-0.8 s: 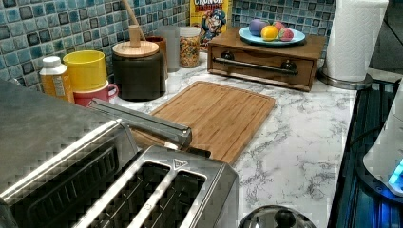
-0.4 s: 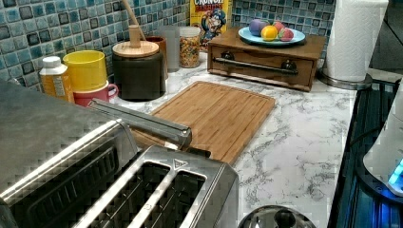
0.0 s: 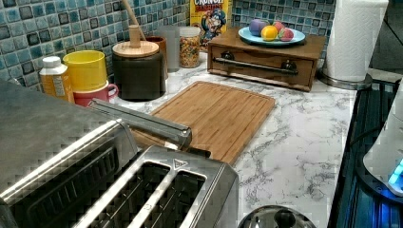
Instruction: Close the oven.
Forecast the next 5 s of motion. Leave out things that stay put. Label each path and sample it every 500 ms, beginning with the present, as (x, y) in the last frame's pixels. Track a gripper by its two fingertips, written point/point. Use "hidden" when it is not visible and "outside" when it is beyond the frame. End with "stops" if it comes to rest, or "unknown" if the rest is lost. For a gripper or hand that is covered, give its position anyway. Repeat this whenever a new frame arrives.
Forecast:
toaster oven door: (129, 134) (129, 134) (129, 134) (129, 134) (129, 134) (129, 134) (129, 134) (129, 134) (129, 134) (127, 132) (119, 123)
black robot gripper: outside outside (195, 38)/(198, 36) (196, 71)/(199, 69) (186, 90)/(189, 88) (176, 99)/(179, 98) (162, 108)/(166, 106) (150, 117)/(153, 116) (145, 123)/(149, 121) (145, 120)/(148, 118) (137, 108)/(141, 106)

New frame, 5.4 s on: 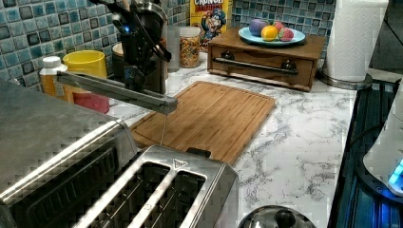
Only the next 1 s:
toaster oven door: (111, 115) (86, 116) (81, 117)
black robot gripper: (131, 99)/(135, 97) (71, 81)/(75, 79) (8, 21)/(12, 20)

